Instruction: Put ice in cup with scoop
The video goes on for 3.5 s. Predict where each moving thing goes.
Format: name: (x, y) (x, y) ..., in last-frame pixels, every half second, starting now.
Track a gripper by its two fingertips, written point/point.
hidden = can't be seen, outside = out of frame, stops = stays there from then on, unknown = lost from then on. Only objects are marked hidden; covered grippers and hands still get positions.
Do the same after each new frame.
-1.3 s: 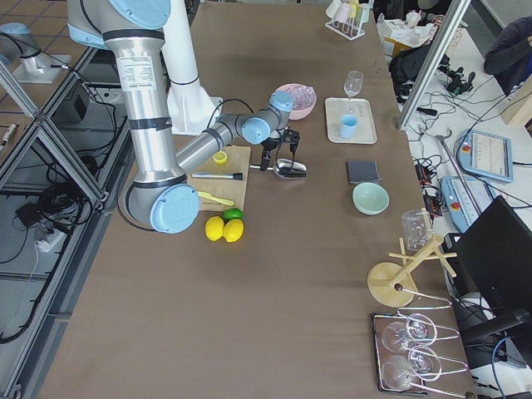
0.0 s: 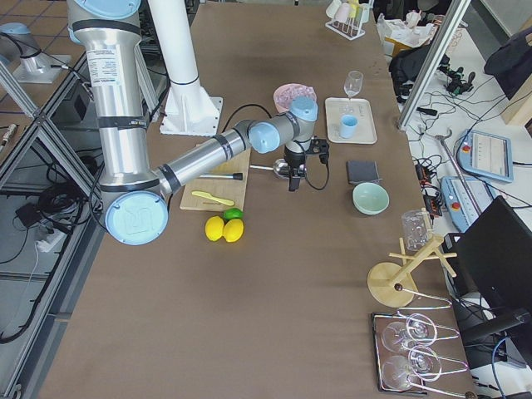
robot's right gripper: (289, 171)/(291, 190) (289, 189)/(292, 210) (288, 215)/(292, 238) (279, 245)/(282, 272) (270, 267)/(271, 297) (273, 270)/(273, 301) (274, 274)/(275, 305) (274, 276)/(275, 307)

